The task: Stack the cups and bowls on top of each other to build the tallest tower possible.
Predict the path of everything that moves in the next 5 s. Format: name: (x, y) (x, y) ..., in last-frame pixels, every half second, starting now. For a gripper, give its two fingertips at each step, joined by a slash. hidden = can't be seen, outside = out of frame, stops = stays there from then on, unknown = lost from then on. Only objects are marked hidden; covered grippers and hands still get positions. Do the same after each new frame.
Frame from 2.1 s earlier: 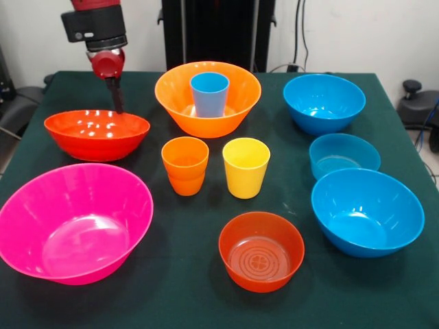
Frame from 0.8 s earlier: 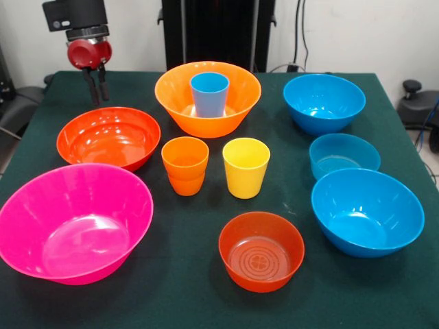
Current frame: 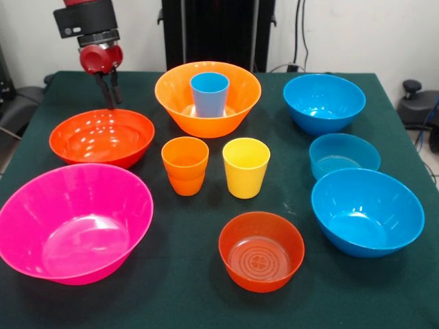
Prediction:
red-orange ribbed bowl: (102, 138) (91, 135) (84, 134) (81, 137) stops
gripper: (122, 103)/(117, 107) (133, 106)/(129, 110) (136, 108)/(133, 112) (127, 104)/(121, 108) (120, 101)/(111, 105) (120, 101)/(110, 105) (117, 105)/(106, 109) (113, 114)/(100, 118) (114, 115)/(101, 119) (114, 115)/(101, 120) (115, 118)/(103, 123)

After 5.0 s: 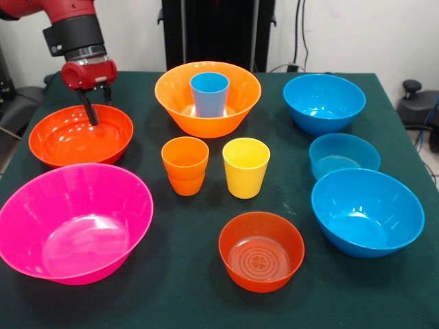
red-orange ribbed bowl: (81, 137) (81, 137) (80, 137) (75, 133) (81, 116) (101, 86) (89, 68) (92, 65) (122, 64) (147, 58) (160, 52)
gripper: (115, 118)/(103, 123) (116, 123)/(104, 127) (107, 124)/(107, 124) (99, 121)/(99, 121) (110, 101)/(110, 101) (134, 75)/(134, 75) (114, 57)/(114, 57) (120, 54)/(120, 54) (155, 51)/(155, 51) (182, 43)/(182, 43) (196, 39)/(196, 39)

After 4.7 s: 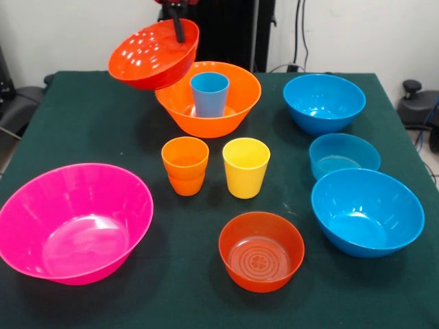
red-orange ribbed bowl: (154, 55) (163, 51) (167, 46) (173, 46) (185, 50) (190, 50) (191, 51) (191, 51) (191, 49) (191, 49) (194, 51)
gripper: (192, 40)/(192, 40) (202, 36)/(202, 36) (206, 33)/(206, 33) (214, 35)/(214, 35) (227, 40)/(227, 40) (229, 39)/(229, 39) (229, 44)/(229, 44) (228, 44)/(228, 44) (228, 43)/(228, 43) (229, 45)/(229, 45) (232, 49)/(232, 49)

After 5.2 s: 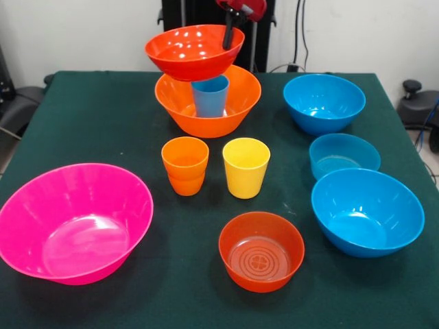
red-orange ribbed bowl: (195, 52) (198, 54) (204, 57) (209, 58) (204, 62) (204, 66) (204, 68) (202, 67) (200, 66) (200, 65) (200, 63)
gripper: (232, 50)/(232, 50) (236, 52)/(236, 52) (244, 55)/(244, 55) (248, 56)/(248, 56) (243, 60)/(243, 60) (241, 64)/(241, 64) (240, 66)/(240, 66) (237, 65)/(237, 65) (234, 66)/(234, 66) (234, 65)/(234, 65) (234, 62)/(234, 62)

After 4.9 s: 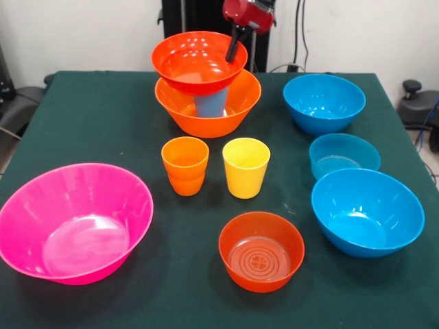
red-orange ribbed bowl: (200, 63) (200, 62) (200, 60) (198, 60) (194, 60) (194, 60) (197, 61) (206, 63) (210, 63) (210, 65) (214, 66)
gripper: (234, 62)/(234, 62) (235, 61)/(235, 61) (236, 60)/(236, 60) (235, 60)/(235, 60) (231, 60)/(231, 60) (230, 60)/(230, 60) (235, 61)/(235, 61) (245, 62)/(245, 62) (247, 62)/(247, 62) (247, 63)/(247, 63) (250, 64)/(250, 64)

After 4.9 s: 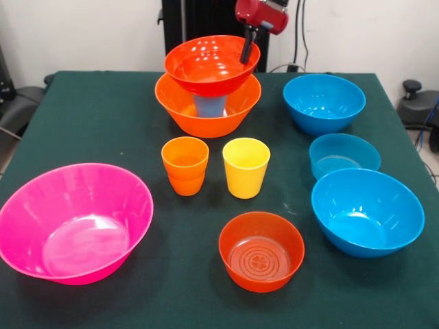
gripper: (249, 64)/(249, 64) (254, 64)/(254, 64) (248, 62)/(248, 62) (246, 61)/(246, 61) (244, 61)/(244, 61) (244, 61)/(241, 60) (248, 63)/(234, 58) (247, 63)/(233, 58) (247, 62)/(233, 57) (253, 61)/(239, 57) (258, 60)/(244, 56)

